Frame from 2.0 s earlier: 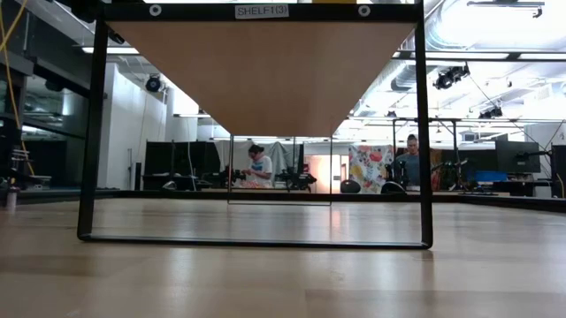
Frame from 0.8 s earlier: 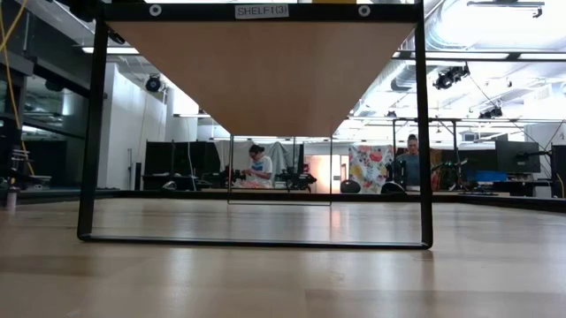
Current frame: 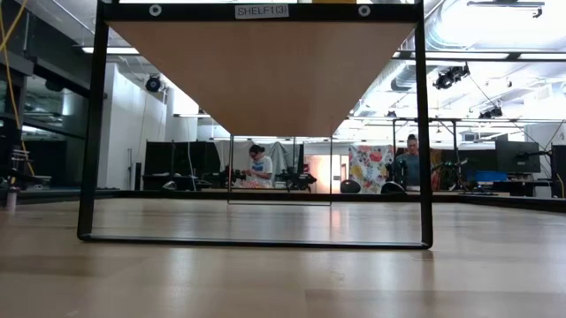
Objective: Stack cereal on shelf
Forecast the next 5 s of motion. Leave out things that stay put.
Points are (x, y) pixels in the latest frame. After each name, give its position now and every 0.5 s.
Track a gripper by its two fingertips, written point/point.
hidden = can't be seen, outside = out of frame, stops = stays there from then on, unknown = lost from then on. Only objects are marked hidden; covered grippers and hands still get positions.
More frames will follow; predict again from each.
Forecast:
orange cereal box: hidden hidden hidden hidden hidden hidden (254, 7) (251, 7) (244, 8) (236, 9) (219, 11)
yellow box: (333, 2) (333, 2) (333, 2) (331, 4) (325, 11) stops

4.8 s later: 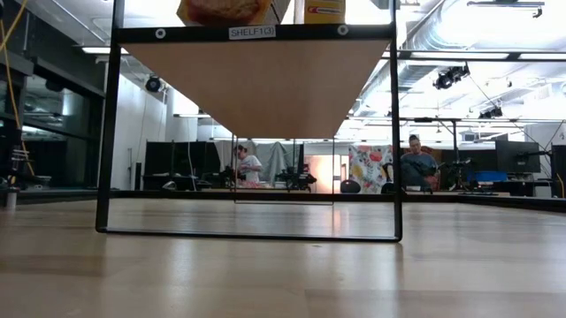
orange cereal box: (233, 10) (200, 12) (200, 12) (199, 12) (199, 12) (203, 12) (217, 12) (224, 12) (220, 12) (223, 12) (231, 12)
robot's left gripper: outside outside outside outside outside outside (194, 14)/(194, 14) (211, 34)/(211, 34) (202, 29)/(202, 29) outside outside
robot's right gripper: outside outside outside (435, 2)/(435, 2) (429, 69)/(429, 69) (424, 79)/(424, 79) stops

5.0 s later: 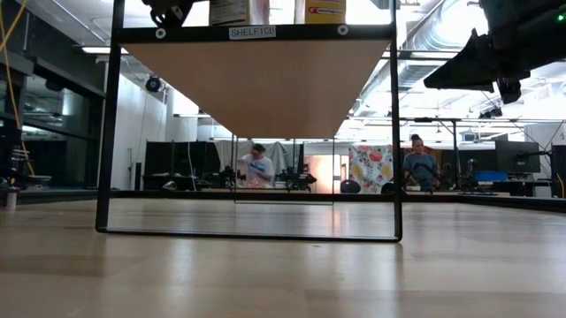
robot's left gripper: outside outside outside (151, 42)/(151, 42) (125, 49)/(125, 49) (128, 49)/(128, 49) (128, 50)/(128, 50) (128, 51)/(128, 51) (130, 64)/(130, 64) stops
robot's right gripper: (425, 81)/(425, 81) (425, 81)/(425, 81) (424, 81)/(424, 81) (424, 75)/(424, 75) (445, 75)/(445, 75) (443, 81)/(443, 81) (439, 77)/(439, 77) (443, 79)/(443, 79) (445, 73)/(445, 73) (435, 80)/(435, 80) (434, 81)/(434, 81)

